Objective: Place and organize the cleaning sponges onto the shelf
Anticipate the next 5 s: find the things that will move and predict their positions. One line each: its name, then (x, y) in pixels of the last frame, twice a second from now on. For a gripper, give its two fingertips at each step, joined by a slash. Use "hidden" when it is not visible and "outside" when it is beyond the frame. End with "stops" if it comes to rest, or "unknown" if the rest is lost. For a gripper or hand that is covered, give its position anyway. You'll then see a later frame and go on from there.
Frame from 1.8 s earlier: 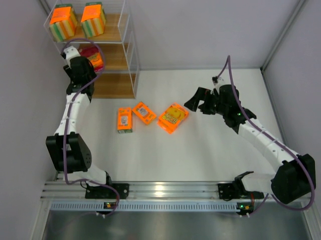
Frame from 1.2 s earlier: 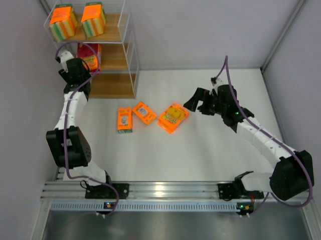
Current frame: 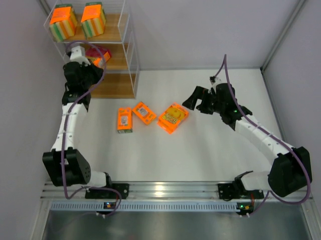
orange and magenta sponge box: (94, 59) (94, 59) (93, 59) (89, 58) (84, 57) stops
orange box with yellow smiley sponge: (173, 118) (173, 118) (173, 118) (173, 118) (173, 118) (173, 118) (173, 118) (173, 118) (173, 118) (170, 118) (173, 125)
robot's left gripper: (103, 69)/(103, 69) (113, 65)/(113, 65) (107, 63)/(107, 63) (100, 61)/(100, 61) (95, 60)/(95, 60) (94, 58)/(94, 58) (90, 59)/(96, 58) (95, 89)/(105, 85) (120, 134)/(126, 128) (129, 138)/(137, 133) (133, 139)/(141, 134)
robot's right gripper: (183, 104)/(196, 107) (183, 104)/(196, 107) (183, 104)/(196, 107) (183, 104)/(195, 108) (183, 104)/(196, 108) (181, 105)/(195, 108) (180, 106)/(193, 109) (175, 104)/(188, 105) (177, 112)/(190, 110) (173, 117)/(185, 115) (178, 123)/(187, 122)

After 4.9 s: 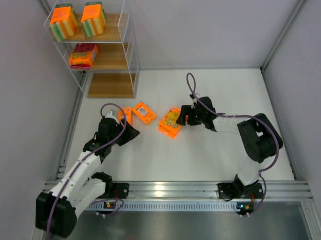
orange box with yellow smiley sponge: (173, 122) (173, 142) (171, 146) (171, 146) (171, 145) (171, 144) (168, 137) (167, 133) (131, 101) (107, 80) (96, 71)
robot's left gripper: (132, 138)/(140, 133) (147, 143)/(156, 140) (146, 138)/(155, 135) (145, 143)/(154, 140) (145, 143)/(154, 139) (145, 143)/(154, 139) (148, 138)/(155, 135) (153, 133)/(153, 133) (120, 103)/(120, 103) (95, 88)/(95, 88) (83, 78)/(83, 78)
robot's right gripper: (177, 122)/(186, 121) (179, 141)/(188, 142) (180, 122)/(194, 119) (179, 137)/(188, 129) (179, 140)/(183, 136) (182, 141)/(185, 141) (180, 139)/(182, 139) (178, 135)/(181, 136) (183, 103)/(195, 103) (187, 112)/(200, 114) (185, 114)/(197, 117)

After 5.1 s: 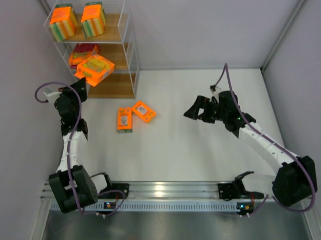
orange box with yellow smiley sponge: (95, 70) (103, 64) (110, 62) (106, 60) (107, 57) stops
robot's left gripper: (85, 78)/(85, 78) (94, 74)/(94, 74) (105, 74)/(105, 74) (103, 75)/(103, 75) (104, 70)/(104, 70) (103, 69)/(103, 68) (103, 80)/(103, 67) (113, 107)/(121, 98) (113, 134)/(124, 126) (110, 134)/(123, 125) (109, 131)/(122, 124)
robot's right gripper: (185, 114)/(197, 117) (185, 113)/(196, 115) (185, 112)/(197, 115) (185, 112)/(196, 115) (184, 109)/(195, 112) (185, 108)/(196, 112) (184, 109)/(195, 112) (168, 121)/(180, 118) (154, 117)/(167, 119) (150, 113)/(157, 117) (149, 115)/(149, 116)

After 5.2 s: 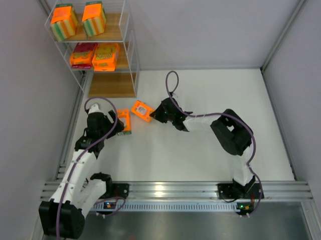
small orange pack of striped sponges: (143, 111) (164, 119) (177, 128) (175, 133) (176, 134) (174, 135) (168, 137) (154, 140) stops
robot's left gripper: (110, 131)/(123, 124) (132, 123)/(143, 122) (141, 133)/(154, 133) (138, 134)/(151, 132) (149, 144)/(161, 142) (154, 142)/(165, 139) (153, 136)/(162, 130) (144, 138)/(151, 131) (139, 129)/(152, 125) (145, 137)/(160, 138) (147, 140)/(159, 140)
robot's right gripper: (151, 115)/(151, 115) (173, 113)/(173, 113) (182, 134)/(182, 134) (169, 149)/(180, 140) (183, 125)/(195, 124) (187, 131)/(193, 131) (169, 130)/(176, 129) (161, 134)/(168, 133) (179, 129)/(188, 129) (195, 125)/(210, 129) (194, 127)/(209, 131)

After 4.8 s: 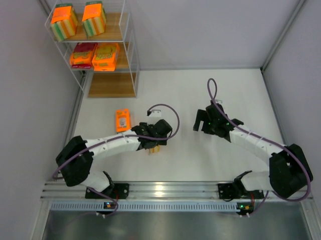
small orange pack of striped sponges: (154, 140) (152, 138) (130, 108) (116, 102) (109, 95) (114, 91) (119, 88) (124, 85) (127, 83) stops
robot's left gripper: (147, 138)/(161, 139) (148, 137)/(157, 137) (123, 111)/(130, 107) (104, 107)/(107, 101) (107, 98)/(109, 93) (111, 90)/(112, 86) (119, 90)/(119, 85) (123, 84)/(123, 80) (126, 85)/(127, 80) (123, 88)/(125, 80) (116, 91)/(118, 84)
robot's right gripper: (194, 127)/(210, 130) (193, 127)/(209, 131) (192, 127)/(207, 131) (188, 124)/(202, 127) (189, 124)/(203, 127) (191, 123)/(205, 127) (191, 124)/(205, 128) (192, 124)/(206, 129) stops

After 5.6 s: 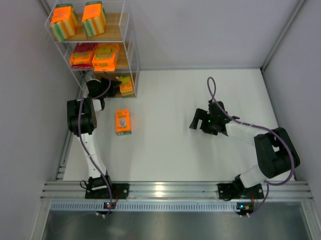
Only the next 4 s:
robot's left gripper: (120, 87)/(121, 82) (124, 83)/(126, 77) (122, 89)/(124, 82) (115, 99)/(117, 91) (107, 108)/(118, 100) (113, 126)/(128, 122) (115, 123)/(131, 120) (115, 119)/(130, 117) (120, 123)/(132, 122)
robot's right gripper: (190, 127)/(204, 131) (190, 126)/(203, 130) (188, 126)/(202, 130) (185, 129)/(198, 132) (182, 128)/(195, 130) (186, 128)/(199, 129) (187, 129)/(200, 130) stops

